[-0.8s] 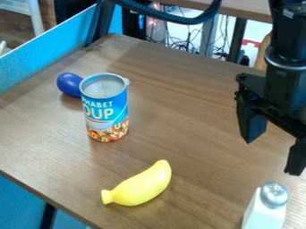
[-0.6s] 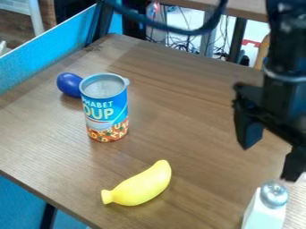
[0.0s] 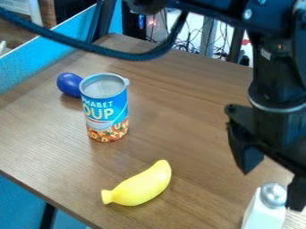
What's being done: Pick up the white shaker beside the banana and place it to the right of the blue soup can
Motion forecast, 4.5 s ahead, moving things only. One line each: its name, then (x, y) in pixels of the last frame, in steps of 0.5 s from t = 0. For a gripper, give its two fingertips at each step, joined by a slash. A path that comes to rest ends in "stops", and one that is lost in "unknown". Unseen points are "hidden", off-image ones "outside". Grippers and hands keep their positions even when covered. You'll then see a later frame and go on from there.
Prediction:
white salt shaker: (265, 217) (262, 210) (248, 176) (234, 143) (220, 109) (212, 107) (217, 108) stops
black robot gripper: (246, 173)/(295, 209) (240, 187)/(285, 222) (228, 157)/(266, 185) (216, 127)/(248, 149) (204, 97)/(230, 113) (200, 95)/(217, 109) (205, 97)/(224, 111) (197, 91)/(221, 107) (182, 102)/(209, 122) (157, 148)/(184, 171)

